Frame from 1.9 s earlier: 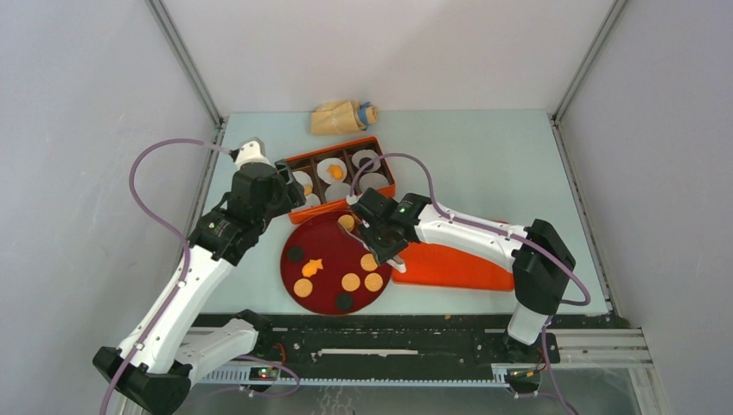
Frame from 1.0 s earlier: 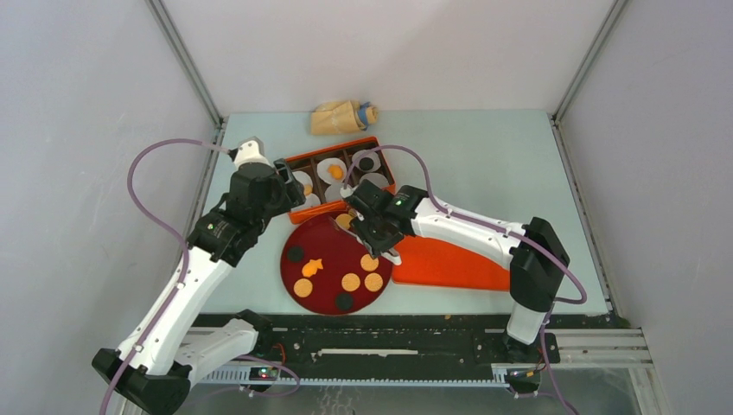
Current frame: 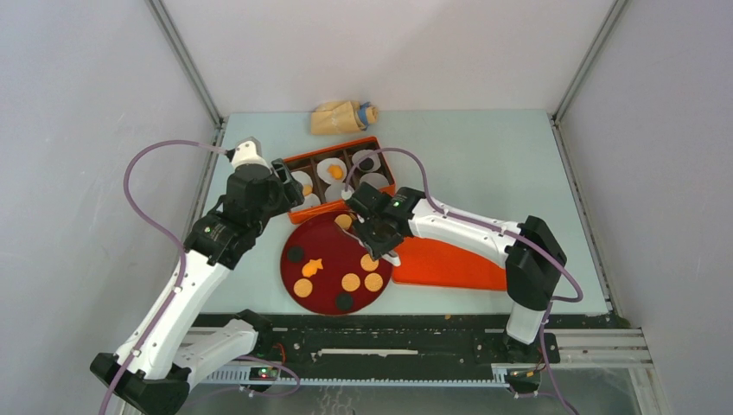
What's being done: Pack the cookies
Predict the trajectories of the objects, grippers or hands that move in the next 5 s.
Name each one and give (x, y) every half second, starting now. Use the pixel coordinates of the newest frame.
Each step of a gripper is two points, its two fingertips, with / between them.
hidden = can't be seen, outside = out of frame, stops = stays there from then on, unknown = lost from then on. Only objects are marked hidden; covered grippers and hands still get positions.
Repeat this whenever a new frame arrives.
metal tongs: (369, 240) (361, 233) (363, 213) (361, 207) (360, 208) (362, 217) (363, 229) (364, 240) (370, 225) (382, 187) (395, 197)
round golden cookie: (342, 221) (334, 214) (335, 191) (338, 187) (339, 193) stops
round golden cookie: (346, 225) (339, 225) (339, 225) (339, 225) (339, 225) (339, 225) (338, 226) (337, 227) (344, 204) (360, 164) (376, 180)
robot's left gripper: (278, 193)/(300, 185) (276, 193)/(298, 184) (278, 193)/(300, 185) (280, 193)/(302, 185) (280, 192)/(303, 185) (281, 192)/(303, 184) (280, 191)/(302, 184) (279, 191)/(302, 184) (280, 191)/(303, 184) (283, 179)/(306, 171) (286, 180)/(308, 173)
robot's right gripper: (373, 257)/(384, 250) (365, 257)/(375, 250) (365, 219)/(376, 213) (363, 221)/(375, 215) (362, 216)/(376, 208) (371, 264)/(384, 254) (376, 279)/(390, 270) (367, 265)/(378, 258) (370, 234)/(381, 228) (385, 204)/(397, 199) (399, 210)/(411, 207)

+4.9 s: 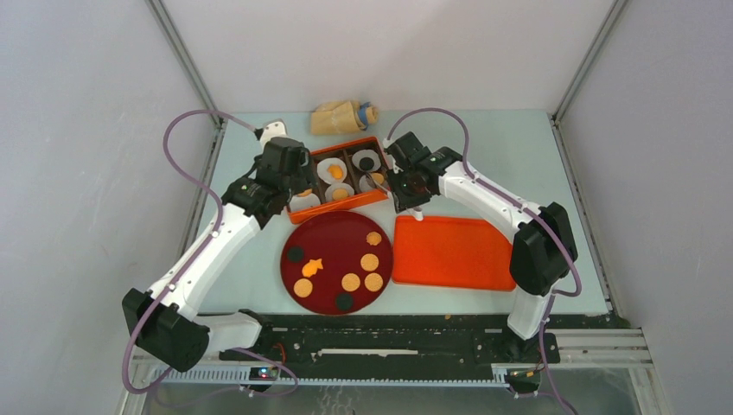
metal tongs: (395, 197) (393, 198) (389, 193) (372, 240) (360, 281) (355, 276) (348, 270) (349, 252) (341, 212) (352, 239) (362, 262)
orange fish-shaped cookie: (312, 267) (312, 267) (312, 267) (312, 267) (310, 266) (310, 260) (312, 259) (327, 260) stops
robot's left gripper: (286, 180)/(308, 174) (288, 180)/(310, 173) (291, 180)/(313, 173) (283, 175)/(305, 167) (276, 181)/(298, 172) (273, 185)/(295, 176) (272, 186)/(294, 176) (271, 186)/(294, 177) (269, 187)/(292, 178) (272, 187)/(295, 178) (275, 187)/(298, 179)
robot's right gripper: (398, 210)/(409, 206) (396, 212)/(407, 208) (393, 210)/(406, 205) (372, 228)/(385, 220) (375, 301)/(385, 287) (369, 295)/(379, 283) (354, 286)/(362, 275) (365, 279)/(373, 270) (345, 213)/(353, 207) (358, 240)/(366, 233) (374, 282)/(382, 274)

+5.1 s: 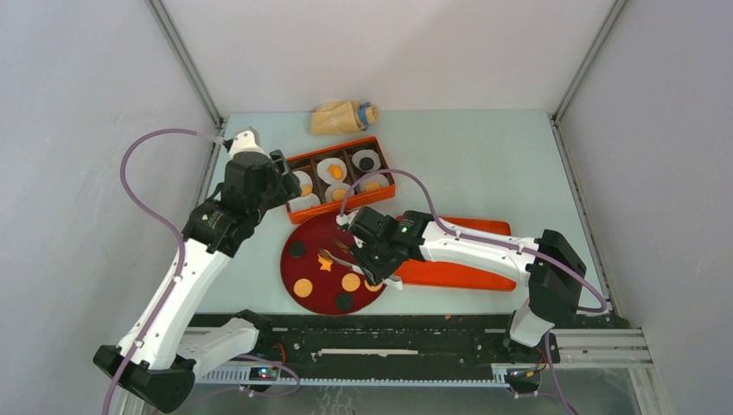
metal tongs: (363, 265) (361, 265) (359, 272) (362, 272) (347, 214) (345, 213) (343, 258) (340, 261) (337, 257) (334, 256) (337, 250)
round black cookie: (298, 249) (298, 249) (298, 249) (298, 249) (298, 249) (298, 249) (298, 249) (298, 249) (298, 248) (301, 245) (309, 239)
robot's left gripper: (274, 187)/(297, 179) (271, 187)/(294, 178) (270, 187)/(293, 178) (270, 187)/(293, 178) (264, 186)/(287, 176) (263, 178)/(286, 169) (267, 178)/(291, 170) (259, 180)/(284, 170) stops
robot's right gripper: (370, 283)/(379, 275) (366, 283)/(376, 274) (366, 292)/(376, 282) (369, 287)/(377, 278) (353, 223)/(362, 217) (352, 229)/(360, 223) (355, 276)/(361, 268) (354, 276)/(361, 268) (349, 272)/(358, 262) (343, 272)/(352, 262) (346, 262)/(354, 253)

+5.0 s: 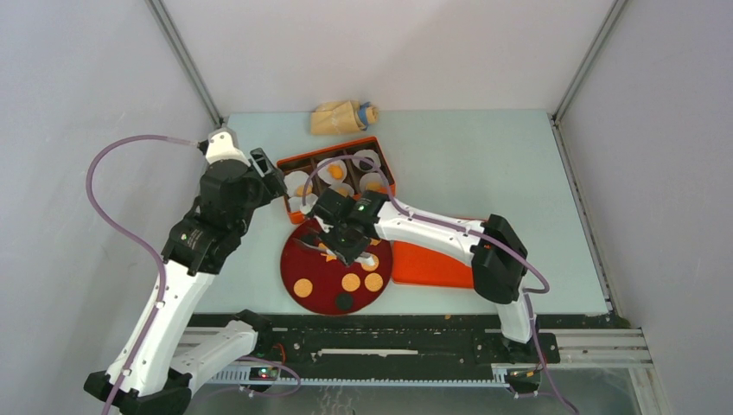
metal tongs: (337, 250) (333, 209) (333, 203) (331, 212) (329, 211) (347, 192) (410, 161) (451, 161) stops
round black cookie: (309, 238) (304, 193) (307, 190) (305, 200) stops
robot's left gripper: (254, 181)/(279, 171) (254, 181)/(280, 171) (257, 181)/(283, 171) (259, 181)/(285, 172) (260, 181)/(287, 171) (260, 179)/(285, 169) (272, 178)/(290, 172) (276, 179)/(295, 173) (280, 179)/(302, 173) stops
robot's right gripper: (346, 262)/(354, 252) (342, 225)/(352, 217) (340, 218)/(349, 211) (339, 227)/(348, 220) (336, 227)/(347, 219) (351, 208)/(360, 201) (434, 175)/(444, 175) (443, 189)/(452, 190) (447, 174)/(464, 177) (443, 183)/(461, 185) (390, 228)/(404, 226)

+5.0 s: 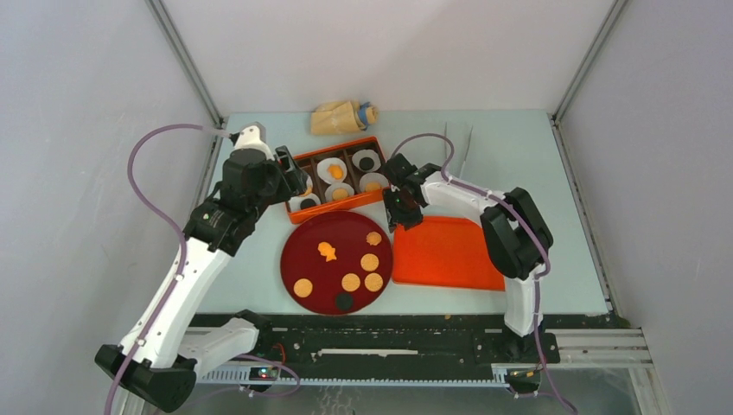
orange box lid: (454, 252) (456, 251) (467, 243) (447, 243) (440, 244) (443, 243) (444, 237) (430, 209) (415, 201) (411, 161) (336, 168)
robot's left gripper: (283, 180)/(305, 174) (295, 180)/(315, 174) (341, 186)/(359, 182) (387, 215)/(403, 214) (400, 224)/(410, 224) (408, 234)/(410, 234) (407, 217)/(409, 217) (400, 205)/(402, 205) (372, 162)/(390, 162) (293, 107)/(293, 107) (281, 136)/(281, 136)
robot's right gripper: (391, 230)/(405, 228) (397, 233)/(398, 233) (408, 238)/(408, 238) (394, 246)/(394, 246) (385, 255)/(385, 255) (385, 255)/(388, 253) (388, 263)/(402, 249) (411, 251)/(415, 249) (410, 234)/(415, 232) (418, 172)/(423, 172) (369, 154)/(370, 155)

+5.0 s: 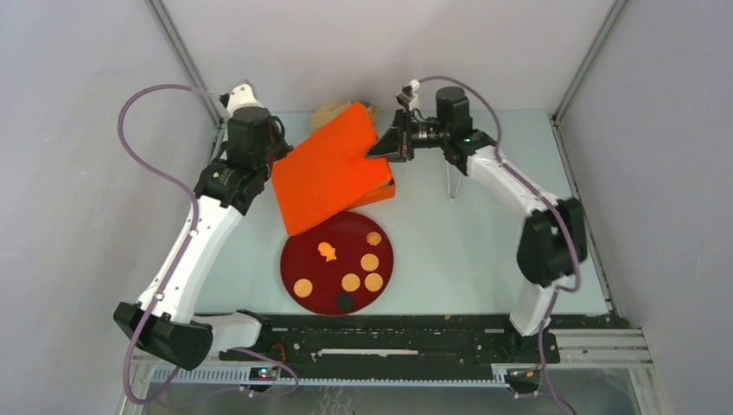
orange box with paper cups: (338, 179) (338, 179) (338, 179) (338, 179) (338, 179) (340, 178) (344, 175) (350, 173) (357, 172) stops
orange box lid: (331, 169) (328, 164) (342, 161) (339, 150) (324, 176) (333, 170) (341, 164) (349, 167) (356, 167) stops
robot's left gripper: (280, 136)/(280, 136) (283, 150)/(283, 150) (294, 162)/(294, 162) (296, 161)/(296, 161) (296, 162)/(296, 162) (301, 169)/(301, 169) (317, 188)/(317, 188) (332, 180)/(332, 180) (342, 177)/(342, 177) (335, 183)/(335, 183) (285, 188)/(285, 188)
robot's right gripper: (367, 154)/(368, 156) (359, 145)/(360, 147) (381, 144)/(381, 147) (378, 134)/(378, 137) (360, 155)/(360, 158) (380, 148)/(380, 151) (382, 150)/(382, 153) (394, 139)/(395, 155) (405, 143)/(415, 158) (416, 130)/(419, 132) (422, 154)/(423, 154)

